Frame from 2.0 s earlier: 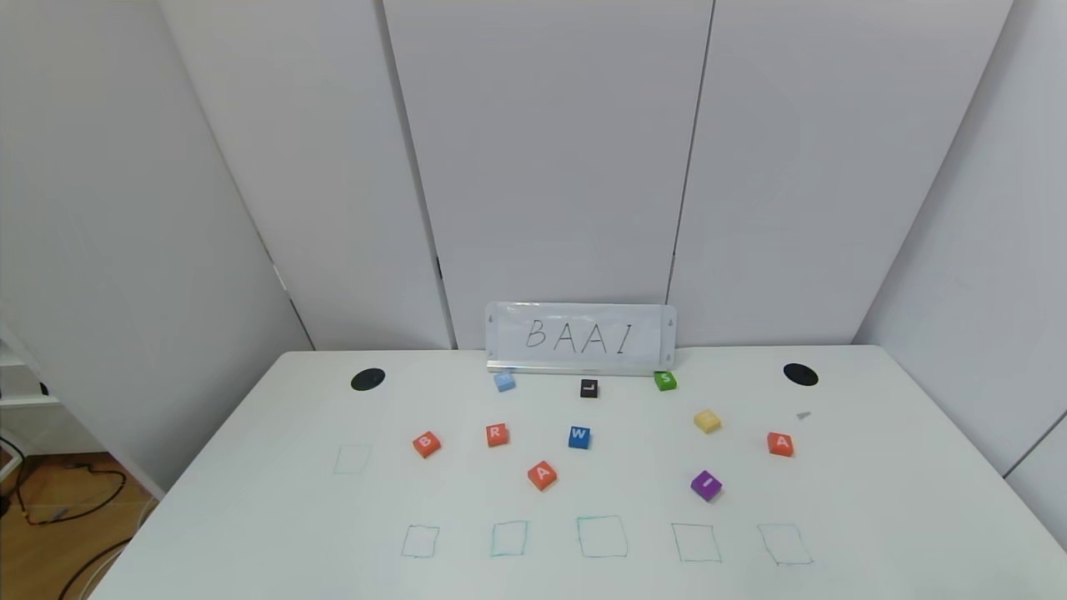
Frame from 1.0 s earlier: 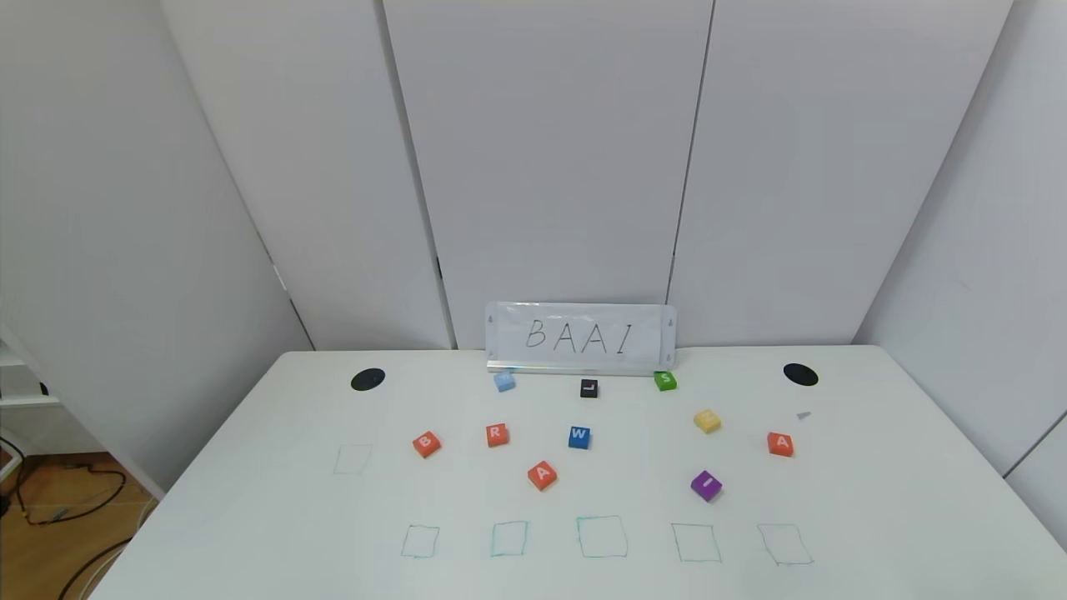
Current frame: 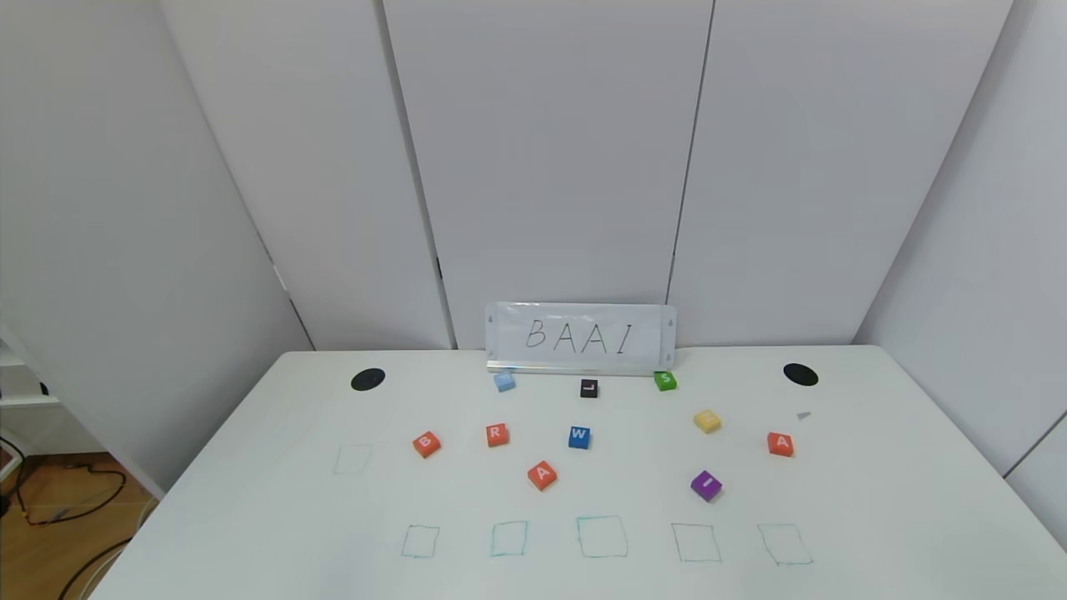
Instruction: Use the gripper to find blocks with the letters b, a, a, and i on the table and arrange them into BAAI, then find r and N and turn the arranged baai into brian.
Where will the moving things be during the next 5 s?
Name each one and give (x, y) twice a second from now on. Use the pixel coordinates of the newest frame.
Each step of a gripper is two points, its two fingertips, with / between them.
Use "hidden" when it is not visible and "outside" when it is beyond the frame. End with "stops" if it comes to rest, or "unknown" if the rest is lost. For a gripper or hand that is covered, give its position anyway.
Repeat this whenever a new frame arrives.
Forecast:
robot's left gripper: outside outside/(26, 495) (34, 351)/(171, 355) (193, 345)/(297, 346) (235, 367)/(328, 366) (245, 386)/(342, 373) (256, 391)/(357, 352) (316, 412)/(401, 371) (345, 438)/(418, 395) (361, 448)/(428, 405) (378, 447)/(439, 405)
robot's right gripper: outside outside (1031, 400)/outside (900, 358)/(1002, 354) (854, 378)/(947, 375) (857, 378)/(951, 374) (858, 379)/(953, 374) (863, 379)/(959, 372) stops

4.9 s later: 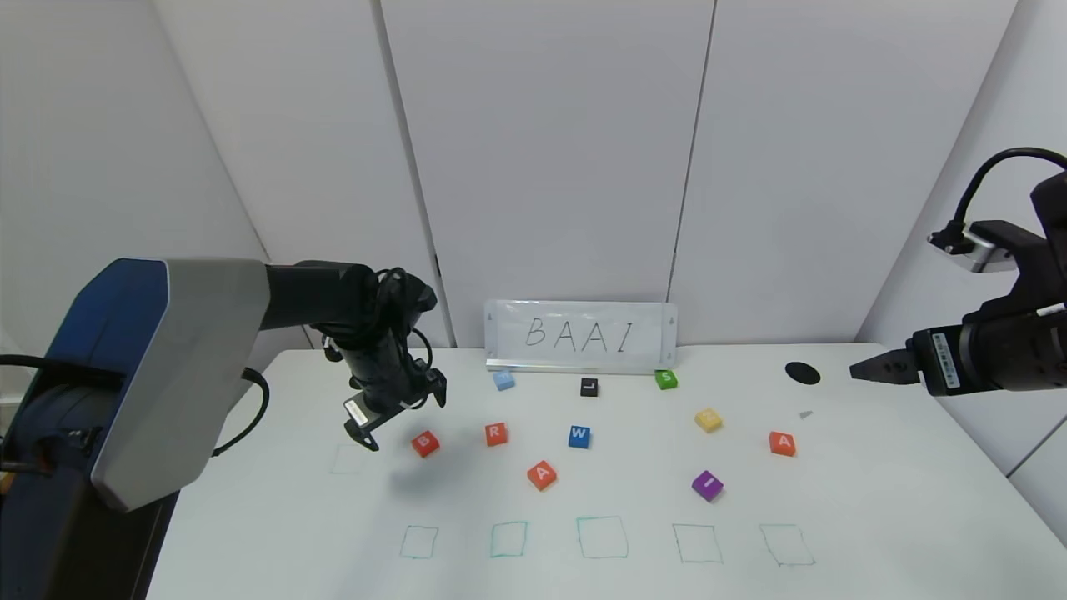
red B block: (427, 443) (427, 443) (427, 443) (427, 443) (425, 442) (423, 441) (421, 444) (412, 471) (404, 498) (402, 529) (410, 549)
robot's left gripper: (376, 448)/(438, 405) (386, 450)/(446, 410) (389, 460)/(447, 421) (396, 458)/(440, 429) (413, 449)/(428, 439) (412, 450)/(428, 439) (407, 447)/(424, 437) (390, 463)/(411, 457) (391, 493)/(413, 492) (394, 532)/(416, 533) (399, 551)/(422, 551)

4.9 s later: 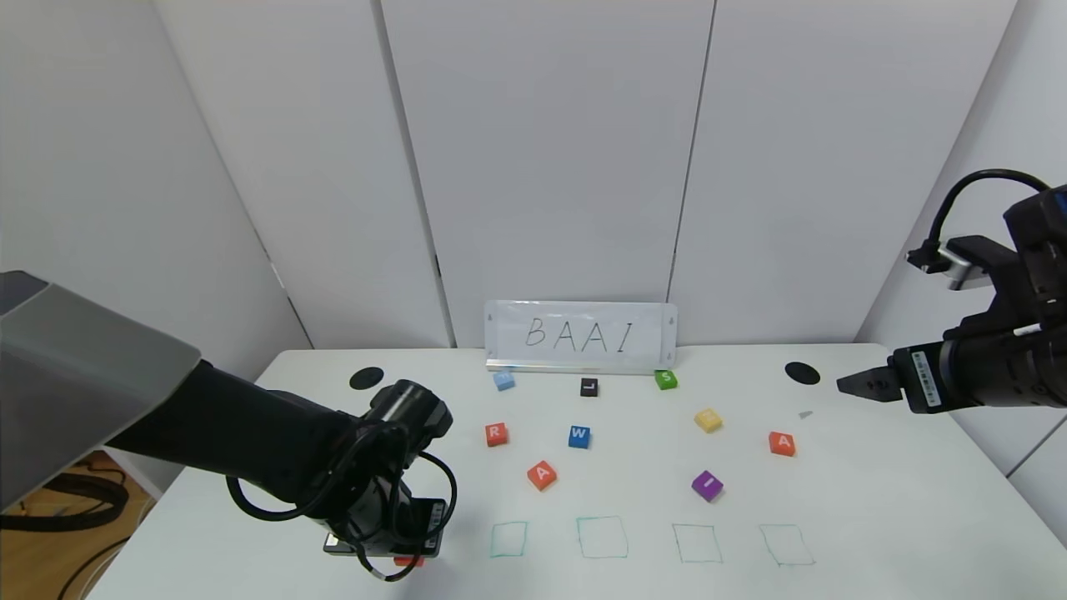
robot's left gripper: (397, 553)/(420, 553) (408, 544)/(429, 544) (401, 547)/(422, 546) (400, 546)/(421, 545) (401, 544)/(422, 542) (402, 542)/(425, 540) (383, 541)/(441, 538) (364, 519)/(439, 512) (347, 493)/(432, 485) (371, 453)/(456, 436) (411, 442)/(491, 404)
robot's right gripper: (851, 392)/(948, 378) (850, 392)/(948, 378) (849, 394)/(947, 380) (847, 396)/(944, 381) (847, 396)/(944, 382) (847, 397)/(944, 382) (847, 399)/(943, 383) (844, 400)/(940, 384) (836, 400)/(931, 381) (819, 413)/(913, 390) (826, 411)/(925, 386)

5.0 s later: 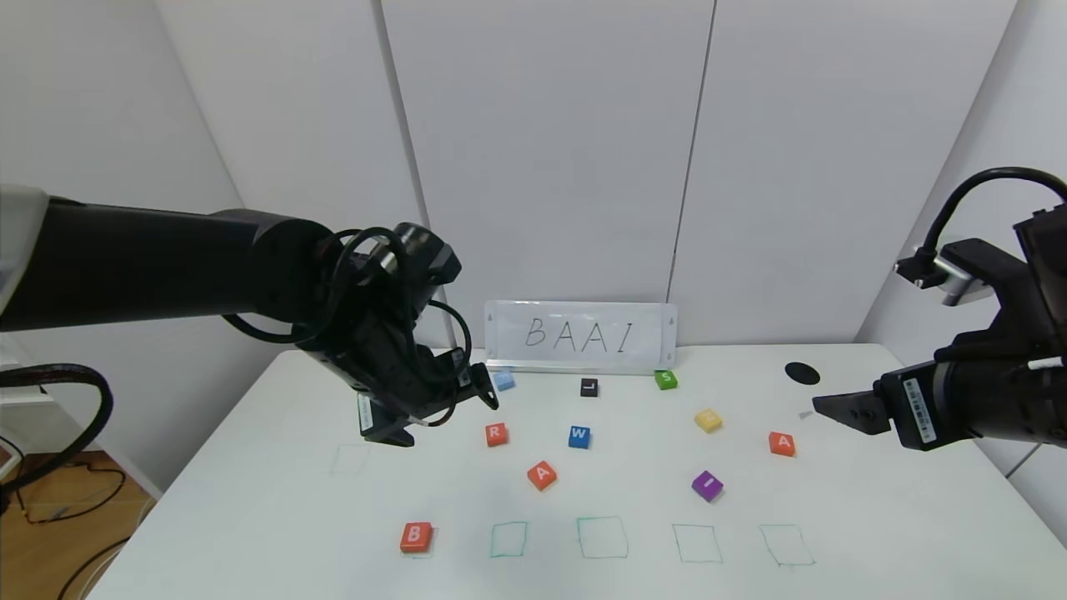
robot's left gripper: (411, 442)/(491, 404) (460, 448)/(536, 405) (487, 473)/(551, 428) (500, 488)/(559, 441) (497, 505)/(554, 460) (500, 500)/(554, 456) (503, 508)/(558, 463) (509, 506)/(553, 469) (524, 493)/(539, 481) (521, 496)/(536, 484) (506, 494)/(525, 484)
robot's right gripper: (826, 411)/(925, 386) (830, 413)/(930, 387) (835, 415)/(937, 387) (829, 425)/(931, 394) (824, 432)/(925, 398) (822, 435)/(923, 400) (824, 434)/(925, 399) (828, 431)/(930, 396) stops

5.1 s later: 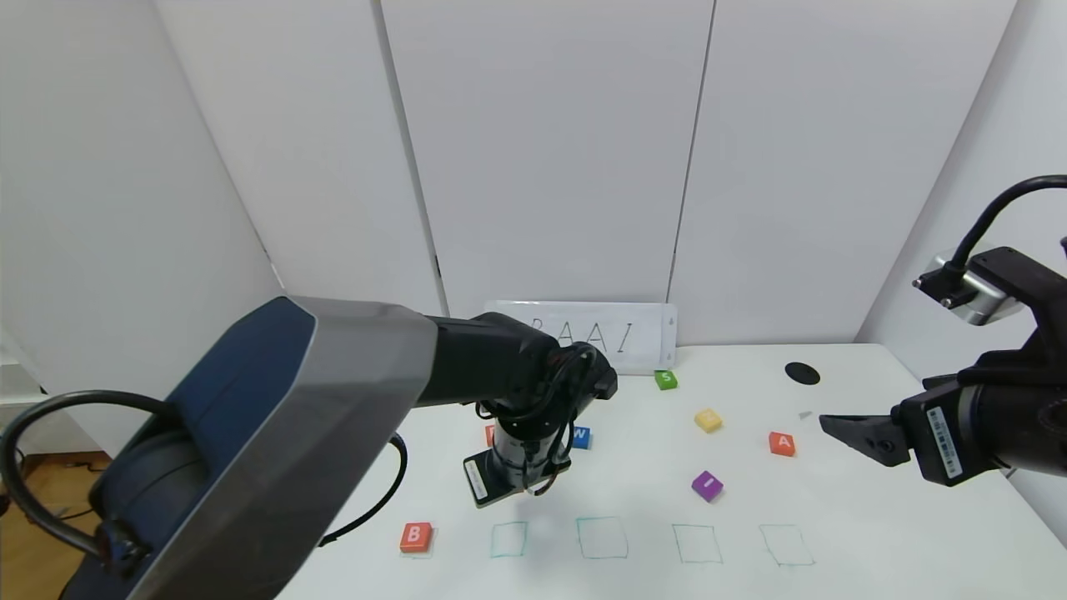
robot's left gripper: (502, 495)/(521, 486) (486, 527)/(508, 522) (487, 561)/(511, 556) (493, 562)/(516, 557) (493, 556)/(514, 550) (493, 556)/(515, 550) (484, 556)/(530, 544) (470, 527)/(542, 515) (445, 462)/(523, 455) (376, 422)/(461, 419) (302, 365)/(390, 354)
robot's right gripper: (834, 431)/(937, 395) (838, 431)/(941, 394) (835, 436)/(939, 396) (837, 434)/(941, 395) (835, 435)/(939, 396) (835, 436)/(939, 397) (835, 436)/(939, 397) (837, 434)/(941, 396) (835, 431)/(940, 395) (847, 419)/(955, 399) (820, 399)/(926, 406)

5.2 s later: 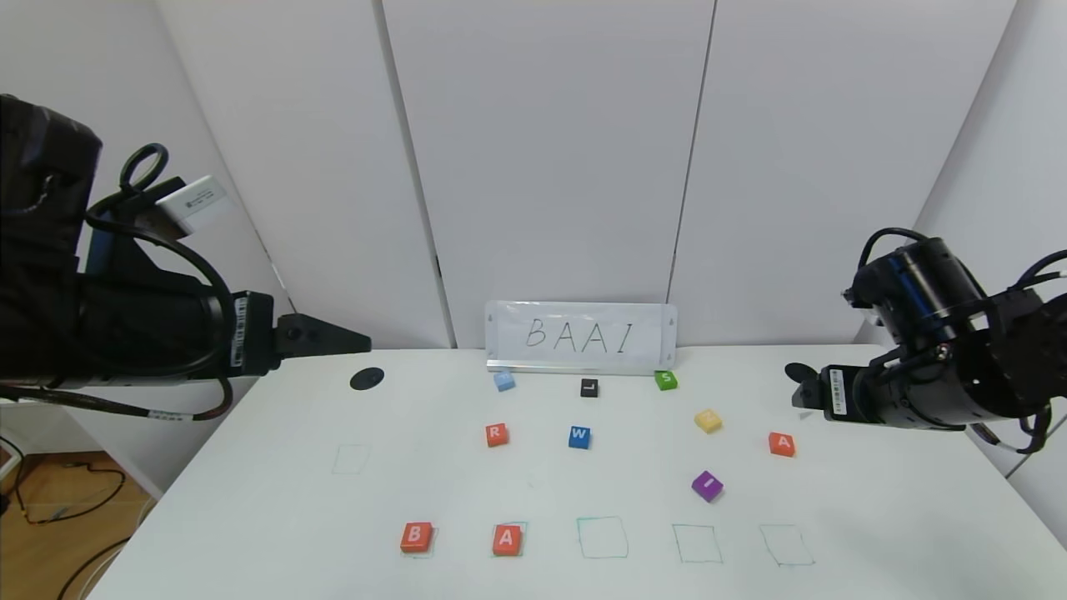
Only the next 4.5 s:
robot's left gripper: (279, 359)/(364, 347) (257, 365)/(344, 361) (256, 368)/(343, 366) (267, 371)/(352, 372) (272, 377)/(357, 381) (275, 380)/(359, 385) stops
robot's right gripper: (804, 410)/(906, 420) (779, 436)/(869, 449) (765, 437)/(845, 453) (761, 442)/(832, 454) (760, 442)/(827, 449) (751, 441)/(816, 447) (752, 444)/(816, 450) (762, 448)/(803, 451) (774, 449)/(793, 450) (775, 449)/(794, 450)

